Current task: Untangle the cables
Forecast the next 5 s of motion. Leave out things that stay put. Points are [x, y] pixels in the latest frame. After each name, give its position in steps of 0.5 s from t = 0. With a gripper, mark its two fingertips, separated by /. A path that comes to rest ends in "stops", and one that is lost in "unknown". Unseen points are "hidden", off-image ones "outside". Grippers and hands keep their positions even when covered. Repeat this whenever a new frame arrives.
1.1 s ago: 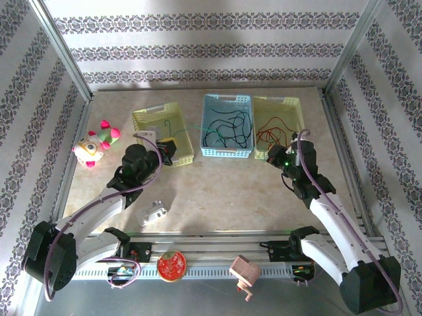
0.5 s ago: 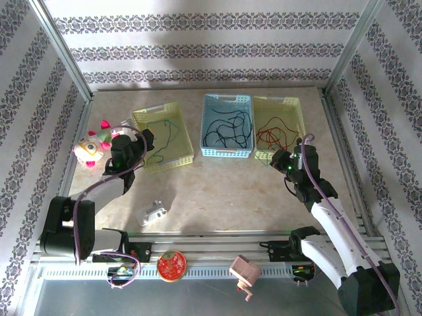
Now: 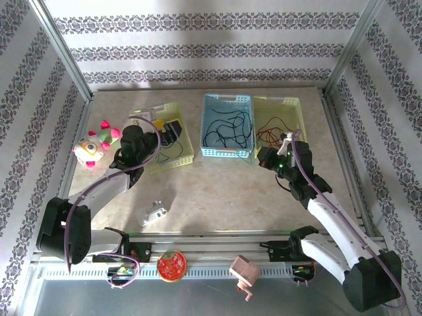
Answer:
green cable: [248, 157] [230, 156] [228, 157] [228, 160] [192, 131] [165, 128] [167, 139] [164, 141] [164, 141] [164, 141] [168, 140]
robot's left gripper: [162, 122]/[178, 121] [211, 154]/[219, 160] [221, 156]/[221, 156] [220, 160]/[220, 160] [191, 142]/[191, 142] [158, 134]/[158, 134] [152, 138]/[166, 133] [104, 158]/[127, 146] [85, 180]/[106, 165] [103, 160]/[126, 152] [116, 150]/[139, 147]
robot's right gripper: [259, 150]/[259, 150] [241, 148]/[241, 148] [234, 148]/[234, 149] [251, 146]/[251, 147] [256, 145]/[264, 149] [253, 147]/[261, 152] [254, 149]/[263, 153] [278, 152]/[297, 158] [283, 151]/[308, 156] [281, 147]/[305, 150] [279, 144]/[302, 146]

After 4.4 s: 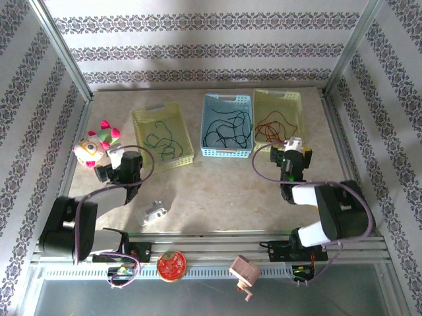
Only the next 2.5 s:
green cable: [164, 143] [169, 142] [173, 142] stops
green cable: [164, 141] [168, 140] [172, 140] stops
yellow plastic basket: [163, 137] [167, 136] [171, 135] stops
robot's left gripper: [100, 166]/[122, 157] [113, 150]/[136, 146] [120, 149]/[143, 147] stops

